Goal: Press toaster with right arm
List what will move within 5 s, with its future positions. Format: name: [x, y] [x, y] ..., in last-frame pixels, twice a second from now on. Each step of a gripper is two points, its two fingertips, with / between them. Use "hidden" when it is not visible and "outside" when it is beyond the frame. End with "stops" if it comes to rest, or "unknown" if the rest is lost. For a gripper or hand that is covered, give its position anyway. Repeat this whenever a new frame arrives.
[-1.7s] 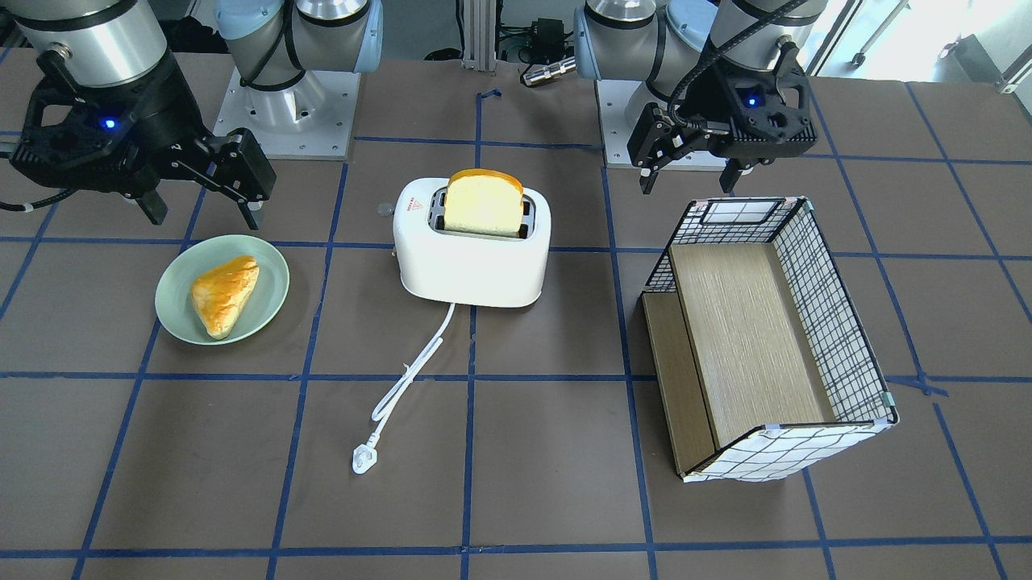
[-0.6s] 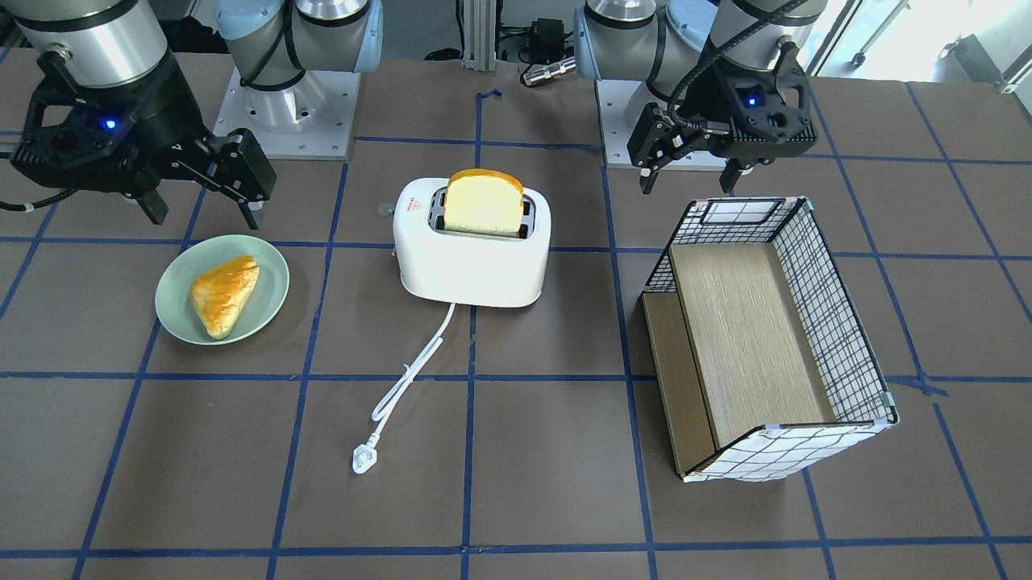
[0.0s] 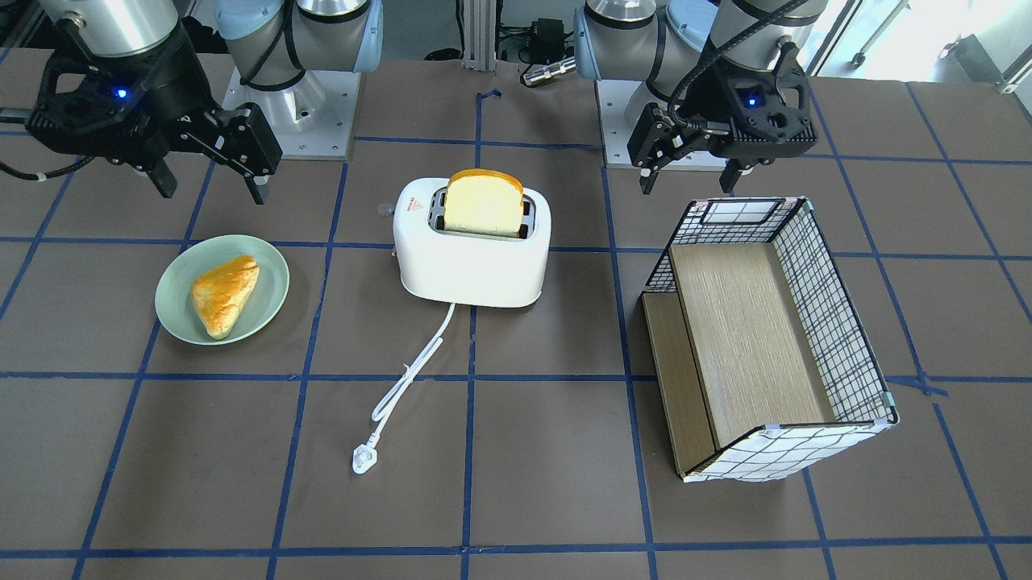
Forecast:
slice of bread: [484, 206] [484, 206] [484, 206] [484, 206] [484, 206] [484, 206] [484, 206] [484, 206] [484, 214] [484, 224] [484, 232]
robot's right gripper: [264, 201]/[177, 194] [287, 152]/[232, 143] [314, 161]/[310, 161] [345, 192]/[344, 192] [369, 212]/[369, 212] [380, 212]/[380, 212] [382, 210]/[382, 210] [385, 213]/[384, 213] [385, 220]/[385, 220] [385, 227]/[385, 227] [385, 230]/[385, 230]

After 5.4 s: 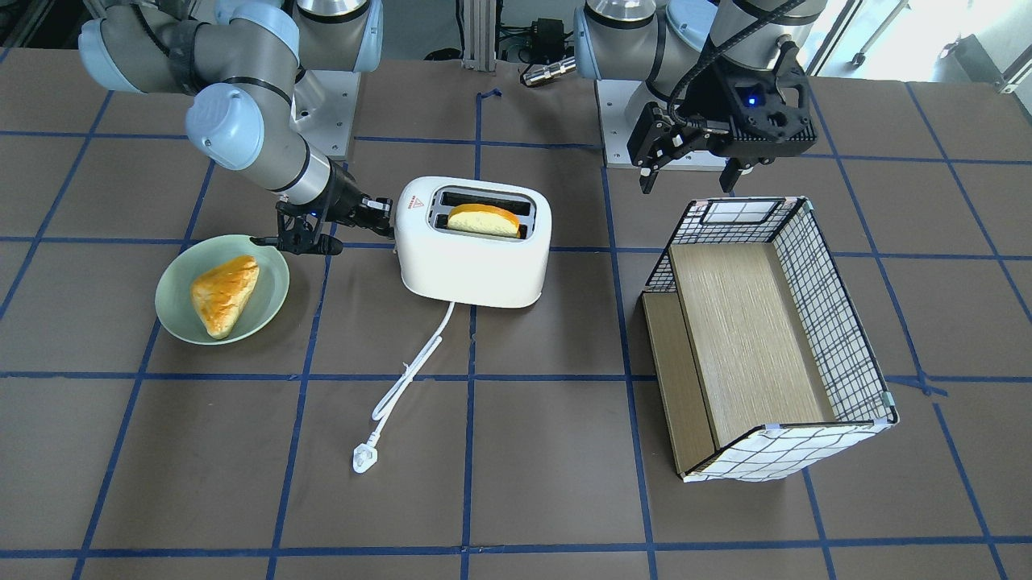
slice of bread: [484, 235] [486, 225] [488, 214] stops
robot's right gripper: [387, 233]/[387, 233] [381, 237]/[381, 237] [356, 240]/[356, 240] [312, 244]/[312, 244] [291, 239]/[279, 238] [290, 243]/[221, 237] [282, 240]/[201, 238] [272, 241]/[188, 240] [265, 230]/[176, 230] [265, 200]/[176, 199] [250, 203]/[156, 200]

